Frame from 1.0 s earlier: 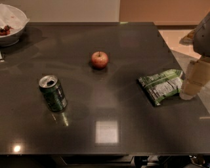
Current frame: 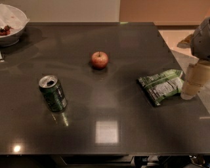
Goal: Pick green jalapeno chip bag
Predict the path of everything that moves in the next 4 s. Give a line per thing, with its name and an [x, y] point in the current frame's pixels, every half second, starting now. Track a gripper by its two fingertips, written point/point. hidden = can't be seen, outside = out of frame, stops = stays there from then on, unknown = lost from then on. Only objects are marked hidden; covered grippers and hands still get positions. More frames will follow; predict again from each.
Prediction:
green jalapeno chip bag: [166, 86] [166, 86] [166, 86] [166, 86] [166, 85] [166, 85] [164, 78] [161, 69] [158, 60]
robot gripper: [178, 46]/[186, 97] [177, 50]/[188, 96] [175, 54]/[187, 95] [172, 59]/[184, 95] [169, 67]/[178, 91] [167, 75]/[172, 86] [166, 71]/[169, 78] [164, 60]/[168, 66] [163, 49]/[167, 55]

